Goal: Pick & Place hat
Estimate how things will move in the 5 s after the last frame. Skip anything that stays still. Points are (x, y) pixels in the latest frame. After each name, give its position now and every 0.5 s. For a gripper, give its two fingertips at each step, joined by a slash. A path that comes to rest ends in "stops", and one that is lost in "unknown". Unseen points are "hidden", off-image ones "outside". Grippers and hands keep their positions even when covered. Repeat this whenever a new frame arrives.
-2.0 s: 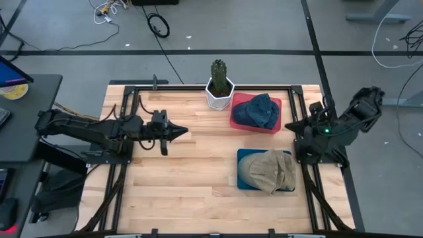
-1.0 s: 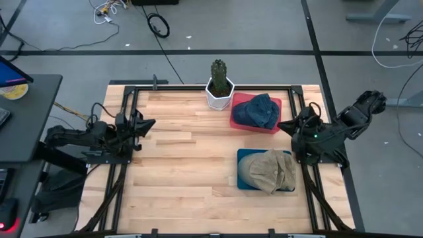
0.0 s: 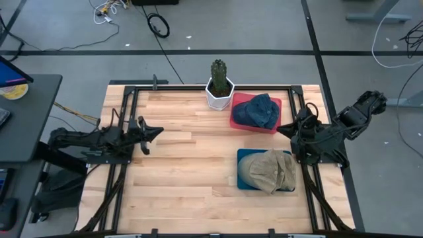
robot's left gripper: (164, 129)/(164, 129) (165, 133)/(165, 133) (165, 144)/(165, 144) stops
robot's right gripper: (277, 130)/(277, 128) (278, 129)/(279, 128) (276, 132)/(277, 131) (275, 134)/(276, 133) (278, 131)/(278, 130) (263, 131)/(263, 131) (273, 122)/(273, 122) (279, 119)/(279, 119) (275, 125)/(275, 125) (265, 133)/(265, 133) (264, 136)/(264, 136)

